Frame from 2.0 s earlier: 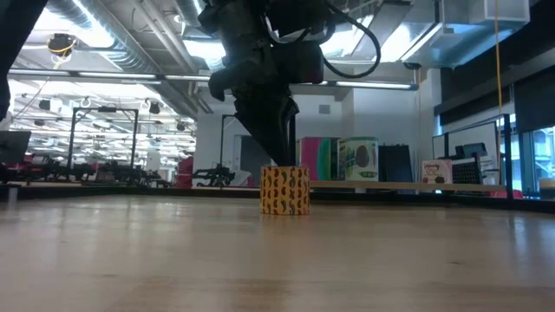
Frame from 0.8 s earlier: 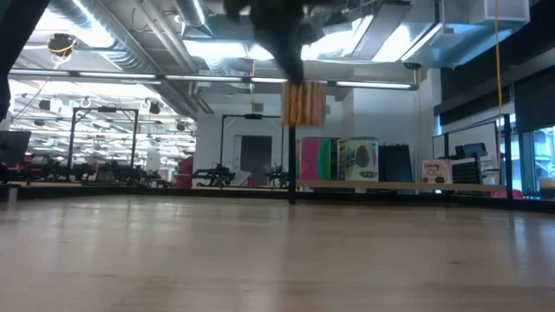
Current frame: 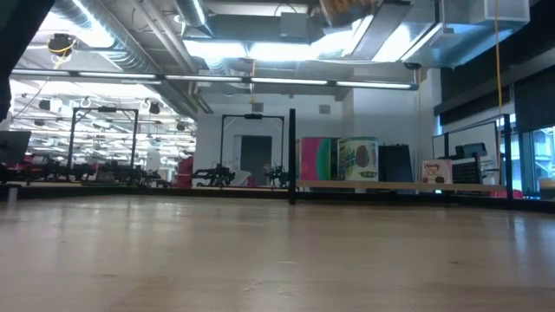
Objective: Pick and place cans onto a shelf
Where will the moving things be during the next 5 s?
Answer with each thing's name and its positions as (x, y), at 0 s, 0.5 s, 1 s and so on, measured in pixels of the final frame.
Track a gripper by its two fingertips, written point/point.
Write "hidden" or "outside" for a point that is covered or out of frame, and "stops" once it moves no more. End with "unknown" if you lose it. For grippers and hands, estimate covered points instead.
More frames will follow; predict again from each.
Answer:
orange patterned can: (344, 0) (369, 19) (362, 15) hidden hidden hidden (345, 0) (358, 6) (381, 16) (406, 64) (436, 120)
robot's left gripper: outside (364, 5)/(364, 5) outside outside outside outside outside outside (378, 2)/(378, 2) (402, 54)/(402, 54) (441, 92)/(441, 92)

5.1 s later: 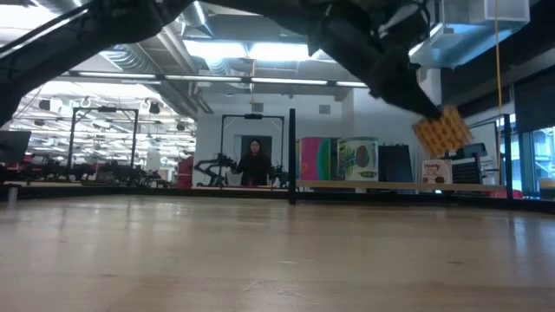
orange patterned can: (442, 132) (419, 172) (419, 189) (420, 192) stops
robot's left gripper: (443, 111)/(443, 111) (419, 157)/(419, 157) (422, 172)/(422, 172) (425, 171)/(425, 172) (407, 93)/(408, 93) outside outside outside stops
robot's right gripper: outside outside outside outside outside outside (427, 36)/(427, 37) (420, 115)/(420, 118) (410, 162)/(414, 163) (417, 183)/(419, 185) (425, 196)/(427, 197)

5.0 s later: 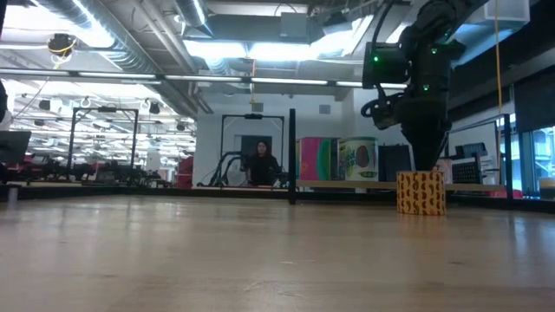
orange patterned can: (421, 193) (419, 190) (426, 135) (411, 147) (397, 159) (392, 165) (393, 167) stops
robot's right gripper: (425, 196)/(427, 197) (425, 191)/(425, 191) (428, 133)/(428, 133) (408, 125)/(408, 125) (397, 143)/(397, 143) (403, 169)/(403, 169) (405, 169)/(409, 169) (399, 133)/(403, 134) (399, 62)/(400, 66) outside outside

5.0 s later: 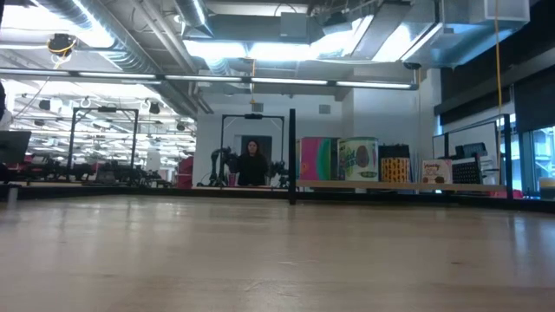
yellow and green tin: hidden hidden hidden hidden hidden hidden hidden hidden (440, 12) (447, 61) (440, 105)
robot's right gripper: outside outside outside outside outside outside outside outside (456, 1)/(457, 2) (461, 63)/(461, 63) (472, 112)/(473, 112)

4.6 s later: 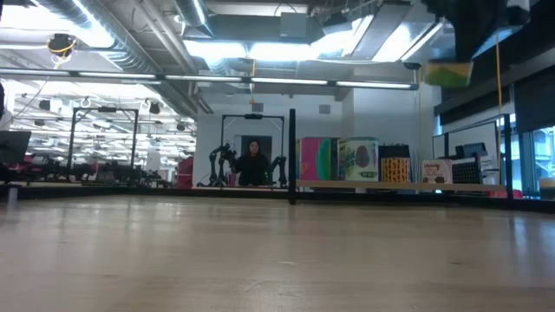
orange patterned can: (395, 170) (395, 170) (395, 170) (395, 170) (395, 170) (395, 170) (395, 170) (393, 170) (387, 170) stops
yellow and green tin: (448, 73) (438, 113) (436, 139) (445, 160) (448, 166) (448, 166) (446, 164) (444, 170) (439, 173) stops
wooden shelf with black frame: (400, 172) (400, 172) (400, 172) (400, 172) (400, 172) (400, 172) (400, 172) (396, 172) (390, 172) stops
robot's right gripper: (464, 73)/(465, 73) (459, 118)/(460, 118) (450, 140)/(451, 140) (465, 164)/(465, 164) (466, 169)/(470, 169) (466, 169)/(470, 169) (463, 167)/(465, 167) (459, 166)/(466, 166) (445, 165)/(446, 165) (448, 132)/(448, 132) (412, 106)/(412, 106)

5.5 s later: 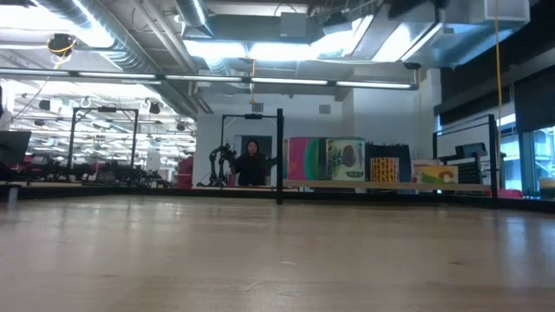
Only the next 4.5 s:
robot's right gripper: (392, 30)/(392, 30) outside outside outside outside outside stops

